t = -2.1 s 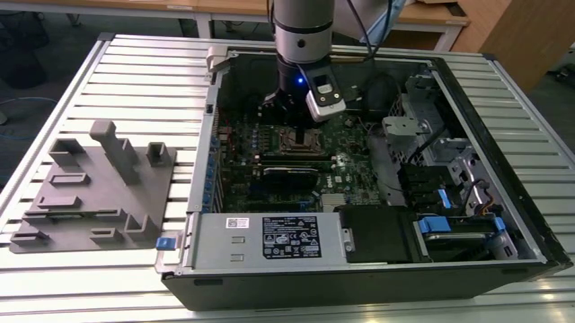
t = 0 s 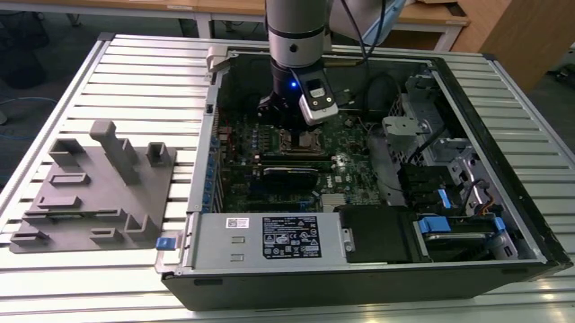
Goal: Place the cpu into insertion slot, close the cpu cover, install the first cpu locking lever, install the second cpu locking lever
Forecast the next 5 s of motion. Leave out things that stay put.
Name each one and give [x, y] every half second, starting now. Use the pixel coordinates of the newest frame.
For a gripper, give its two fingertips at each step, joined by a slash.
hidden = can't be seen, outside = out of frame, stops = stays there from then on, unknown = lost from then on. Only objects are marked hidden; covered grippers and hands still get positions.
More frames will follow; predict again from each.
gripper: [298, 149]/[298, 149] [298, 149]/[298, 149] [298, 149]/[297, 149] [296, 148]/[296, 148] [294, 149]/[294, 149] [291, 149]/[290, 149] [289, 151]/[289, 151] stops

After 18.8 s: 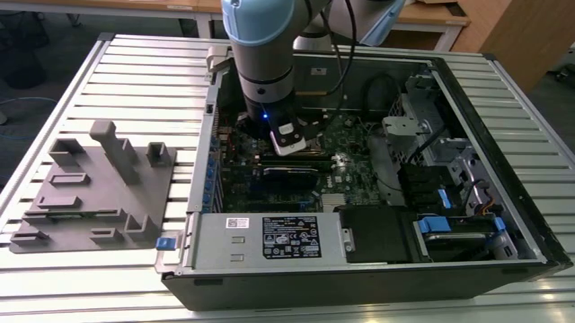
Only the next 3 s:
gripper: [279, 155]/[279, 155] [279, 151]/[279, 151] [280, 148]/[280, 148] [287, 148]/[287, 148] [297, 148]/[296, 148] [304, 146]/[304, 146] [305, 141]/[304, 141]

